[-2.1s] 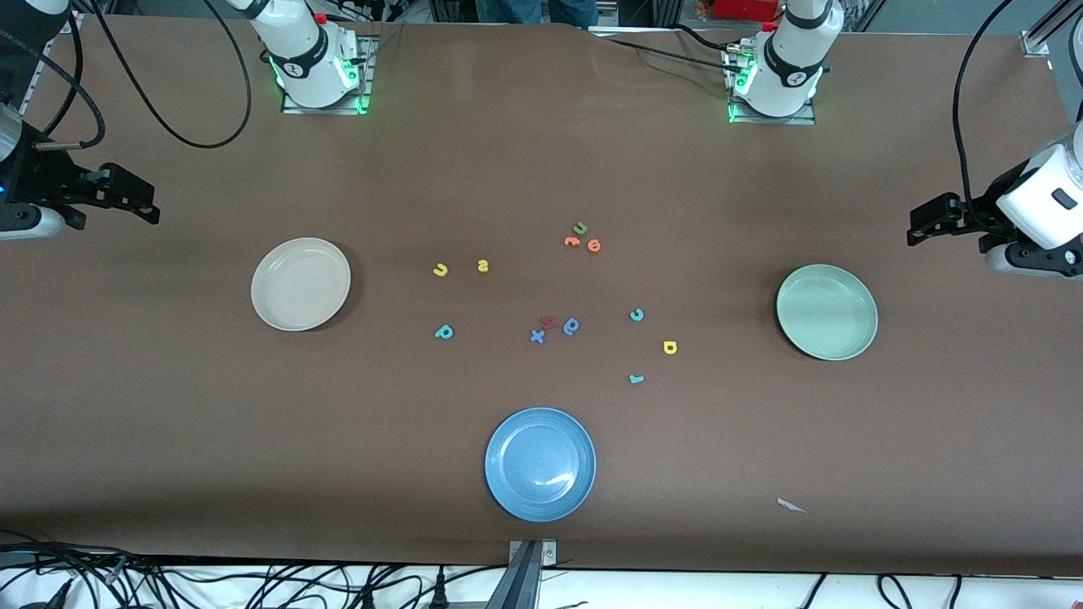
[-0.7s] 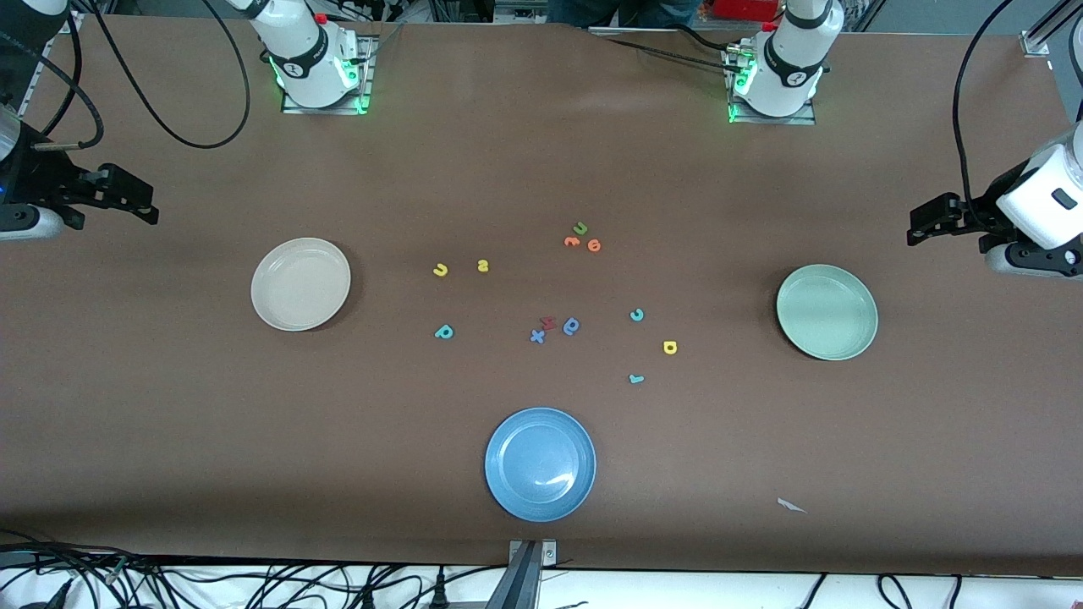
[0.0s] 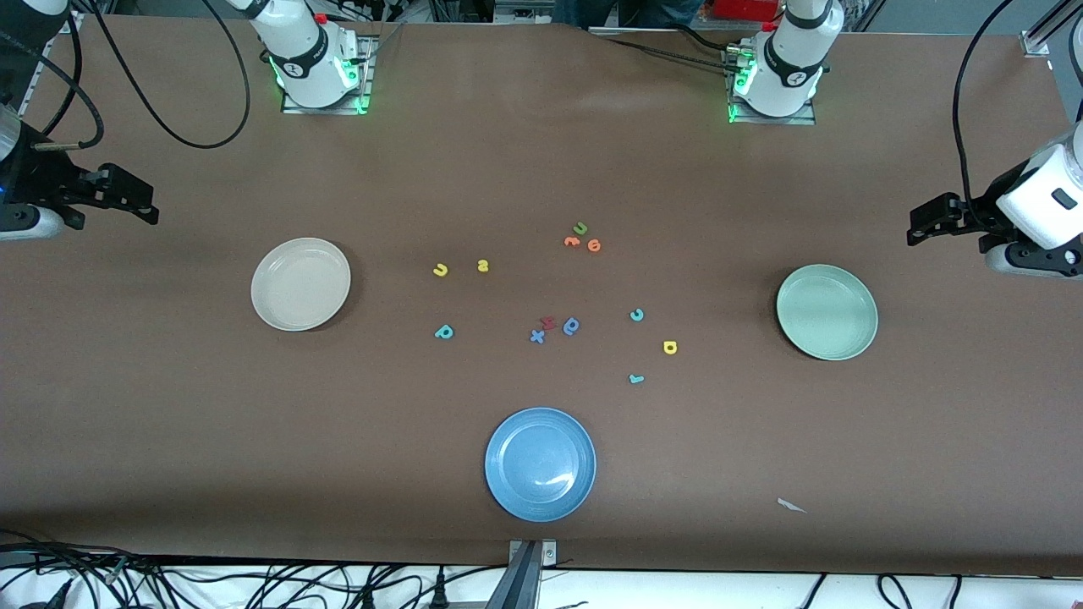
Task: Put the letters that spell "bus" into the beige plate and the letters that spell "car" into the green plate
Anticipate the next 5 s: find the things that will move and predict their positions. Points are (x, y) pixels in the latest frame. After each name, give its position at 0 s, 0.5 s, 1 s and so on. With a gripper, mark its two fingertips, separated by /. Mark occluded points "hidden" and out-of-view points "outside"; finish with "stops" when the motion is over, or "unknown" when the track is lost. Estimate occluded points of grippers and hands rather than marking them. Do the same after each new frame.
robot's left gripper: (910, 239)/(976, 245) (910, 239)/(976, 245) (910, 239)/(976, 245) (910, 239)/(976, 245) (910, 239)/(976, 245) (910, 239)/(976, 245) (910, 239)/(976, 245) (910, 239)/(976, 245) (910, 239)/(976, 245) (906, 243)/(972, 249) (858, 275)/(918, 284)
robot's right gripper: (86, 223)/(153, 218) (86, 223)/(154, 218) (87, 223)/(155, 218) (87, 223)/(155, 218) (87, 223)/(155, 218) (89, 222)/(156, 217) (90, 222)/(158, 217) (87, 222)/(155, 217) (90, 223)/(157, 219) (136, 225)/(197, 218) (238, 253)/(296, 256)

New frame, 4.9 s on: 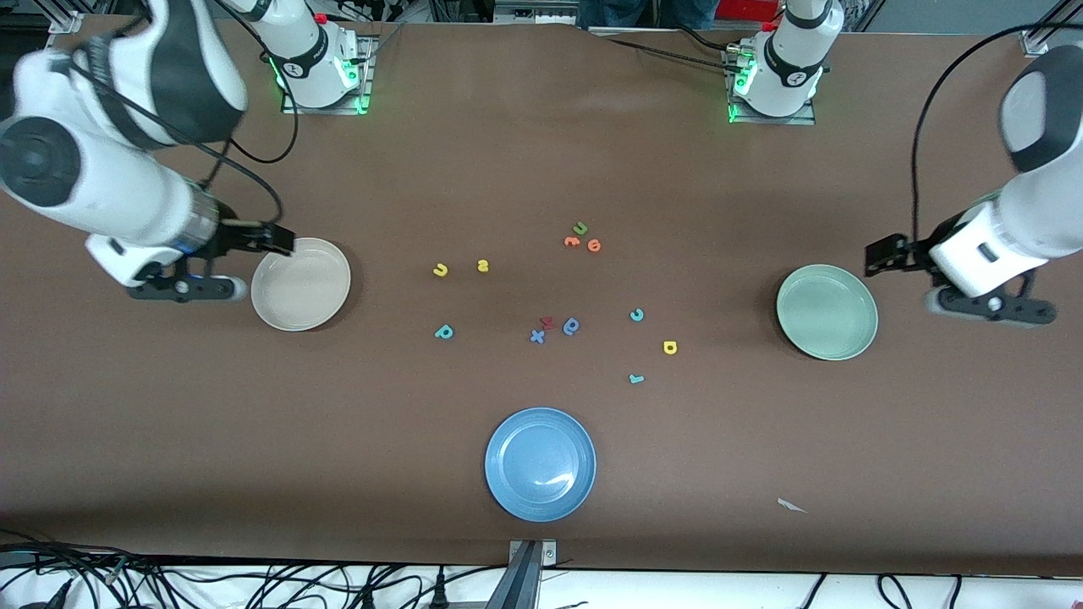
teal letter b: (443, 332) (443, 332) hidden hidden hidden hidden hidden hidden (320, 291) stops
robot's left gripper: (870, 269)/(931, 278) (769, 315)/(824, 323) (687, 343)/(736, 348) (667, 348)/(713, 353) (655, 347)/(696, 351) (652, 344)/(684, 347) (656, 345)/(679, 347) (659, 346)/(677, 347) (662, 346)/(675, 347) (662, 347)/(675, 348) (699, 358)/(713, 359)
robot's right gripper: (224, 249)/(283, 249) (338, 280)/(383, 292) (403, 314)/(434, 333) (424, 318)/(448, 337) (433, 323)/(453, 338) (437, 330)/(446, 337) (366, 310)/(378, 317) (308, 281)/(320, 286) (301, 272)/(341, 287) (395, 260)/(429, 281) (423, 268)/(446, 283)

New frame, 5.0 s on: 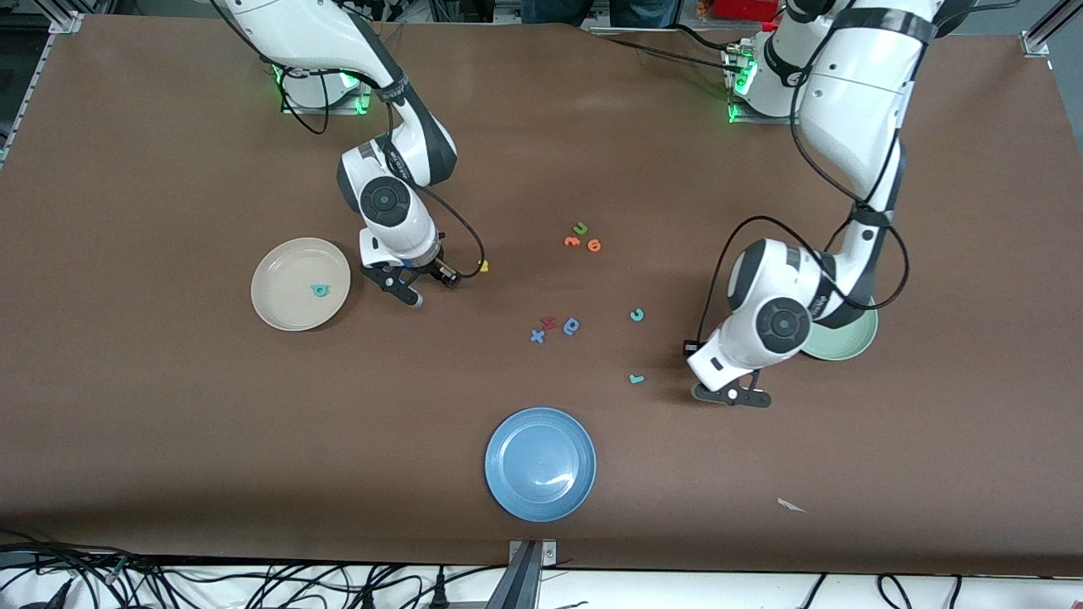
robot's left gripper: (700, 358)/(714, 359) (764, 351)/(778, 354) (811, 334)/(825, 337) (823, 323)/(843, 328) (788, 319)/(834, 332) (698, 308)/(744, 315) (634, 319)/(678, 317) (623, 320)/(662, 316) (617, 311)/(649, 309) stops
robot's right gripper: (423, 268)/(446, 283) (428, 268)/(448, 282) (431, 269)/(447, 279) (433, 271)/(443, 278) (335, 279)/(347, 284) (291, 264)/(303, 268) (284, 254)/(323, 267) (362, 257)/(399, 274) (444, 253)/(470, 273) (469, 259)/(490, 278) (474, 259)/(491, 275)

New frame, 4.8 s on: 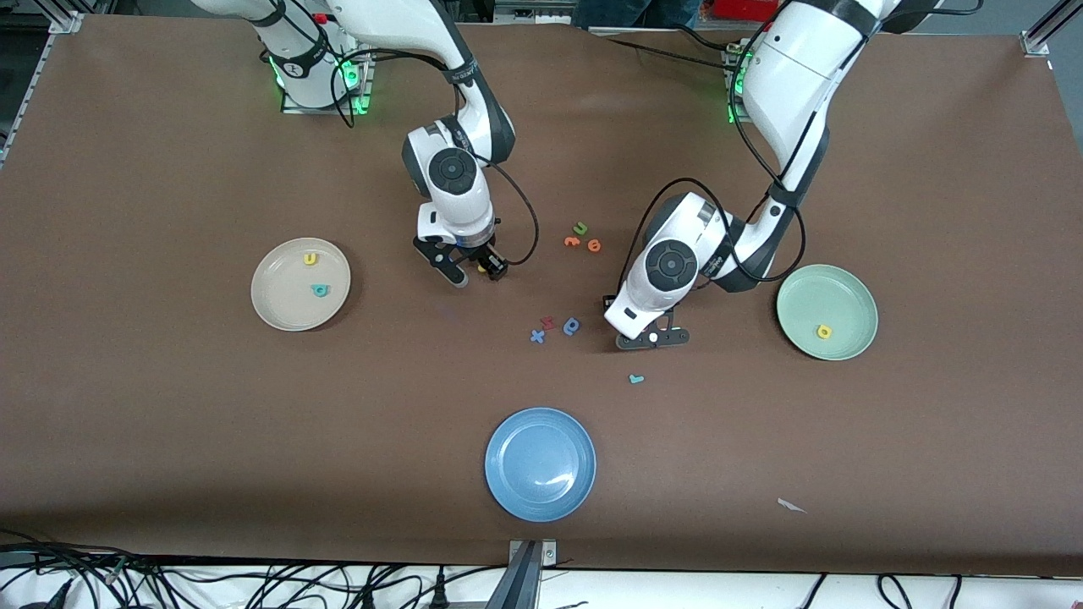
yellow letter s: (482, 266) hidden hidden hidden hidden hidden hidden (291, 293) stops
robot's left gripper: (619, 310)/(646, 308) (622, 310)/(643, 308) (623, 310)/(640, 308) (625, 310)/(639, 309) (626, 310)/(639, 309) (645, 314)/(656, 314) (667, 319)/(679, 319) (656, 319)/(669, 319) (620, 325)/(646, 323) stops
robot's right gripper: (473, 258)/(492, 276) (479, 264)/(487, 272) (436, 270)/(446, 278) (324, 278)/(336, 284) (262, 286)/(275, 290) (267, 285)/(293, 292) (236, 279)/(281, 288) (193, 251)/(248, 255) (182, 249)/(241, 249) (123, 214)/(184, 217) (84, 205)/(148, 210)

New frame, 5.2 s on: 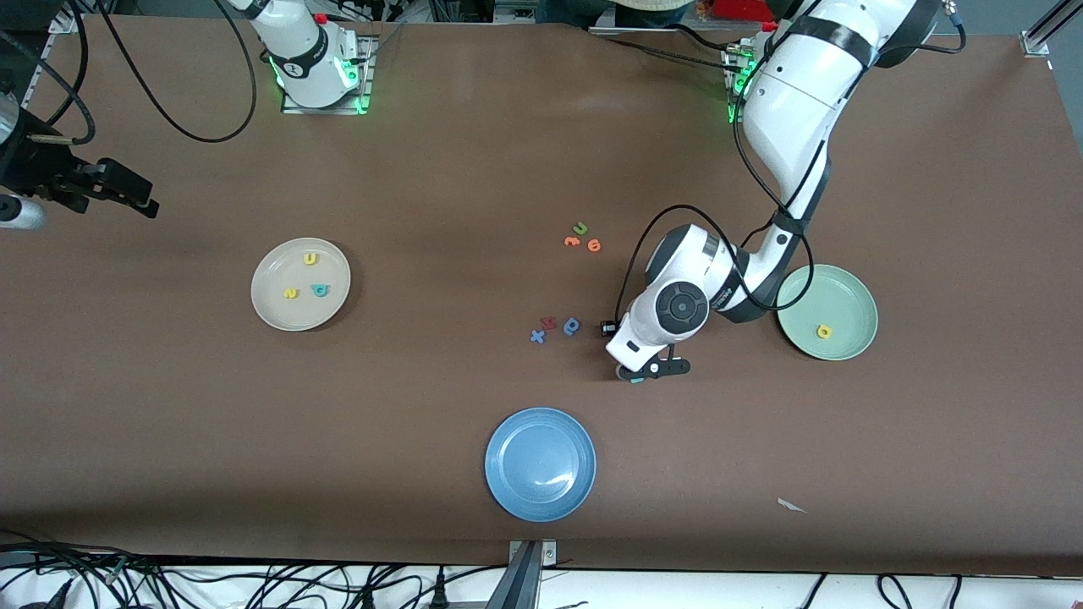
robot's left gripper: (615, 331)/(640, 329) (616, 335)/(640, 332) (618, 335)/(638, 333) (621, 337)/(641, 334) (623, 337)/(639, 335) (625, 339)/(637, 337) (634, 344)/(646, 342) (721, 343)/(734, 344) (787, 326)/(801, 328) (823, 317)/(836, 320) (805, 310)/(845, 319)

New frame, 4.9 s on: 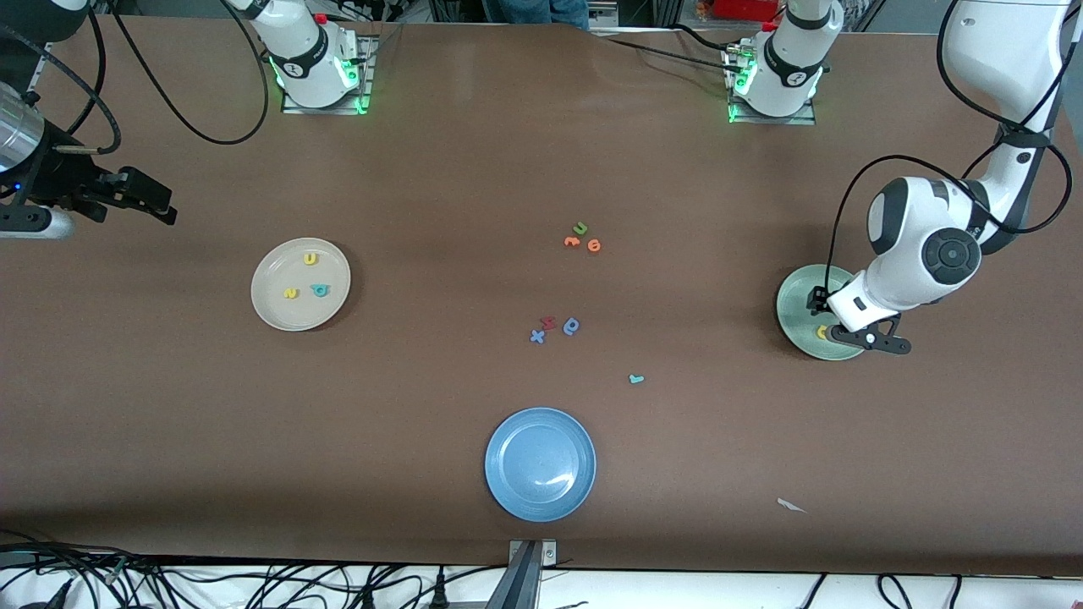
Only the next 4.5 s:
robot's left gripper: (816, 310)/(847, 317) (734, 320)/(783, 328) (653, 343)/(698, 343) (621, 365)/(664, 357) (621, 375)/(662, 366) (623, 378)/(659, 369) (624, 380)/(654, 372) (626, 380)/(651, 373) stops

